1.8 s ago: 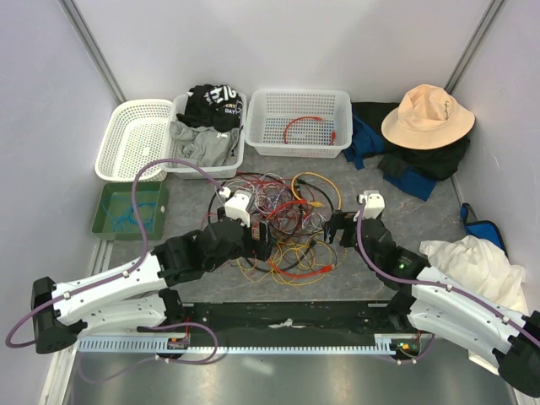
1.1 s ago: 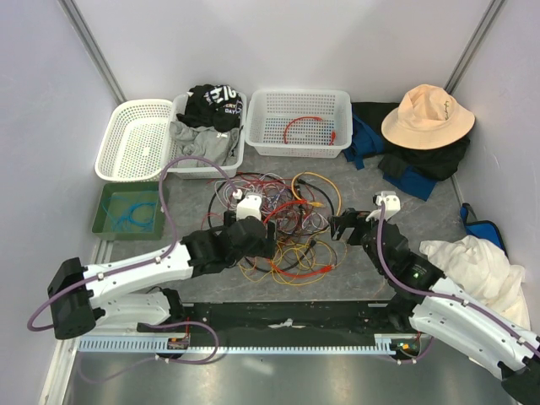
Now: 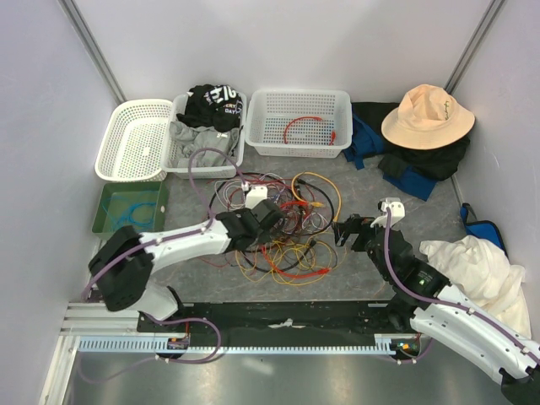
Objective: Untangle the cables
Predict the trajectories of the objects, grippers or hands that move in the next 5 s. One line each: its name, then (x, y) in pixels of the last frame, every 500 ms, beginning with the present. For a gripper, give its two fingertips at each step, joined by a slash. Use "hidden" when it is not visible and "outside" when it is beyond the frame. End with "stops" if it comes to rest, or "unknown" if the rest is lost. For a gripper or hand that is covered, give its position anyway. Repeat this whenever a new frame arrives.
red ethernet cable: (289, 241) (291, 185) (289, 196) (300, 189) (306, 185) (304, 187) (302, 191) (304, 184) (307, 170) (308, 167) (312, 165)
thin yellow wire: (292, 251) (284, 251) (284, 251) (284, 251) (284, 251) (284, 251) (284, 251) (286, 248) (288, 243) (289, 240) (291, 235)
robot's left gripper: (262, 233)/(262, 233) (263, 175)/(263, 175) (267, 179)/(267, 179) (278, 169)/(278, 169) (283, 162)/(283, 162) (279, 166)/(279, 166) (277, 172)/(277, 172) (231, 168)/(265, 173) (242, 210)/(266, 222) (280, 231)/(298, 252) (288, 236)/(288, 237)
robot's right gripper: (333, 224)/(359, 224) (330, 220)/(355, 218) (315, 193)/(337, 186) (267, 210)/(285, 196) (268, 194)/(274, 190) (269, 193)/(276, 189) (268, 193)/(268, 193) (277, 188)/(277, 188) (293, 167)/(293, 167) stops

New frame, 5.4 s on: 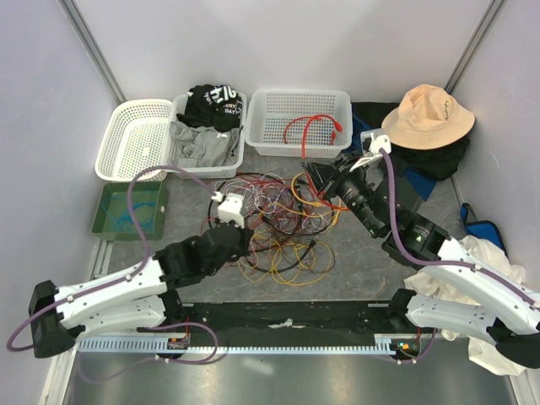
red ethernet cable: (321, 161) (359, 130) (378, 109) (361, 100) (346, 95) (326, 90) (309, 90) (293, 98) (280, 115) stops
thin yellow wire: (291, 230) (288, 213) (275, 196) (192, 180) (91, 170) (204, 155) (208, 161) (214, 170) (223, 172) (218, 143) (209, 116)
thin yellow wire: (262, 259) (261, 258) (260, 255) (253, 257) (245, 259) stops
robot's left gripper: (252, 230)/(252, 230) (225, 235)/(225, 235) (203, 208)/(203, 208) (195, 200)/(195, 200) (117, 185)/(117, 185) (201, 182)/(201, 182) (210, 182)/(210, 182) (210, 183)/(210, 183) (211, 182)/(211, 182) (212, 143)/(212, 143) (140, 105)/(140, 105)
robot's right gripper: (305, 160)/(305, 160) (344, 123)/(344, 123) (358, 108)/(358, 108) (334, 82)/(334, 82) (336, 81)/(336, 81) (314, 73)/(314, 73) (291, 76)/(291, 76) (282, 76)/(282, 76) (273, 91)/(295, 97) (299, 108)/(321, 109) (296, 193)/(315, 192)

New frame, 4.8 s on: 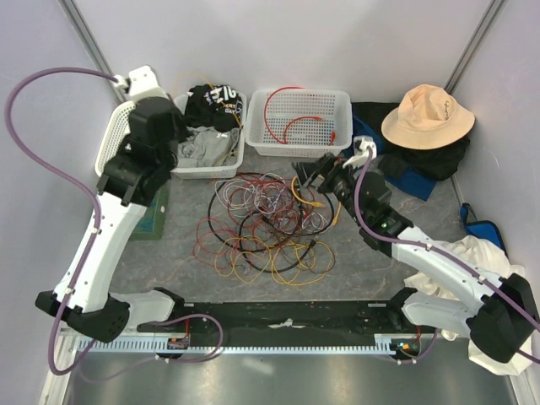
yellow ethernet cable: (317, 195) (317, 195) (317, 195) (317, 195) (317, 195) (317, 195) (317, 195) (317, 195) (320, 199) (310, 207) (296, 225)
thin yellow wire: (209, 116) hidden hidden hidden (138, 147) stops
robot's left gripper: (177, 117)/(177, 117) (132, 101)/(132, 101) (125, 100)/(125, 100) (119, 113)/(130, 101) (121, 133)/(141, 111) (231, 195)/(259, 187) (226, 214)/(253, 206) (217, 221)/(244, 212) (216, 220)/(243, 212) (239, 193)/(264, 191) (284, 191)/(300, 191)
robot's right gripper: (295, 162)/(316, 163) (305, 211)/(321, 208) (304, 232)/(320, 228) (301, 234)/(317, 230) (302, 234)/(318, 229) (309, 224)/(331, 224) (287, 187)/(301, 186) (290, 193)/(300, 192) (303, 189)/(303, 189) (298, 215)/(298, 215) (301, 236)/(301, 236)

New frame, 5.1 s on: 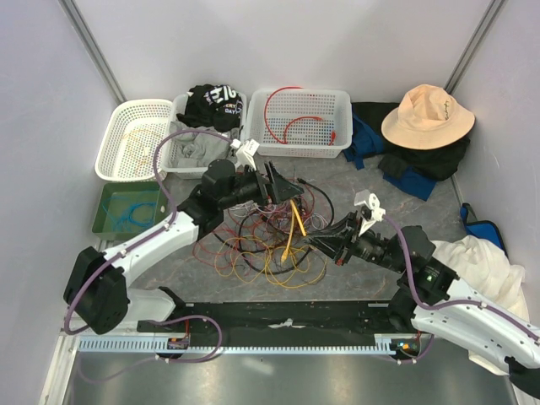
yellow ethernet cable: (294, 228) (295, 235) (294, 233) (293, 230) (283, 214) (241, 157) (177, 125) (131, 150) (130, 148) (128, 141) (129, 145)
robot's left gripper: (287, 190)/(302, 190) (284, 196)/(293, 191) (262, 193)/(278, 204) (279, 197)/(288, 207) (278, 192)/(278, 192) (209, 129)/(209, 129) (148, 131)/(148, 131) (109, 167)/(109, 167) (112, 164)/(112, 164) (109, 155)/(109, 145) (132, 180)/(135, 159)
robot's right gripper: (303, 237)/(303, 237) (307, 240)/(307, 240) (304, 231)/(304, 231) (296, 230)/(296, 230) (298, 229)/(299, 226) (306, 228)/(321, 213) (310, 233)/(328, 221) (300, 240)/(319, 228) (287, 238)/(306, 227) (279, 241)/(298, 230) (282, 235)/(300, 224)

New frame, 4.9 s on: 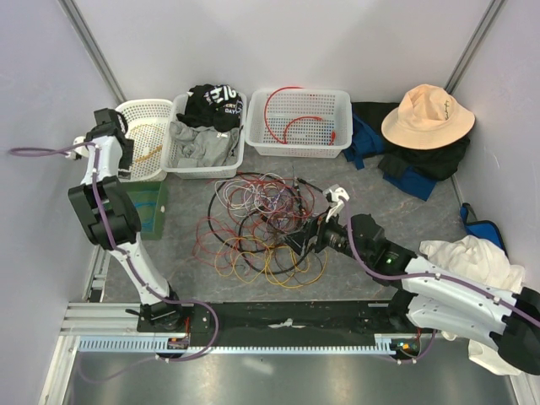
thin yellow wire: (294, 266) (294, 266) (294, 266) (291, 265) (287, 256) (298, 233) (299, 229) (299, 231) (292, 221) (273, 188) (222, 112)
robot's left gripper: (127, 177)/(130, 156) (151, 189)/(160, 161) (229, 217)/(249, 207) (230, 233)/(251, 225) (227, 231)/(248, 224) (239, 213)/(259, 210) (272, 199)/(287, 206) (287, 210)/(294, 214) (288, 206)/(288, 206) (238, 123)/(238, 123) (216, 80)/(216, 80)
robot's right gripper: (281, 237)/(299, 225) (286, 237)/(304, 226) (287, 249)/(307, 242) (281, 261)/(301, 252) (297, 245)/(297, 245) (307, 205)/(307, 205) (312, 205)/(312, 205) (311, 206)/(311, 206) (306, 209)/(325, 202) (312, 213)/(337, 205) (291, 217)/(314, 205)

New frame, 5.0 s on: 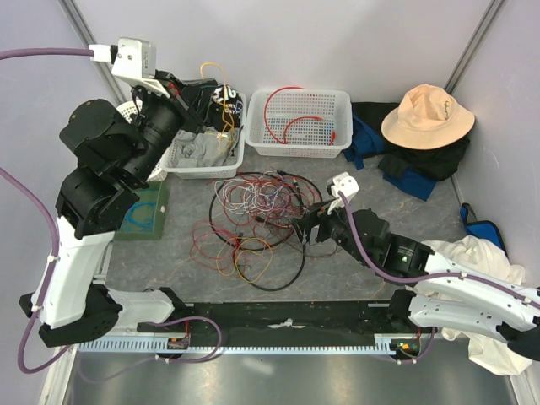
thin yellow wire: (219, 106) (213, 154) hidden (110, 97) (124, 129) (132, 148) stops
robot's left gripper: (215, 80)/(215, 80) (185, 92)/(185, 92) (130, 44)/(130, 44) (92, 64)/(92, 64) (111, 103)/(111, 103) (126, 133)/(126, 133) (123, 136)/(123, 136) (146, 99)/(146, 99) (151, 122)/(151, 122) (131, 156)/(138, 144) (149, 162)/(161, 140)
robot's right gripper: (290, 217)/(313, 205) (293, 216)/(316, 204) (293, 223)/(315, 211) (281, 242)/(301, 229) (283, 244)/(302, 232) (285, 245)/(304, 233) (284, 248)/(303, 237) (287, 247)/(306, 235) (293, 246)/(312, 235) (287, 250)/(307, 239) (282, 249)/(301, 237)

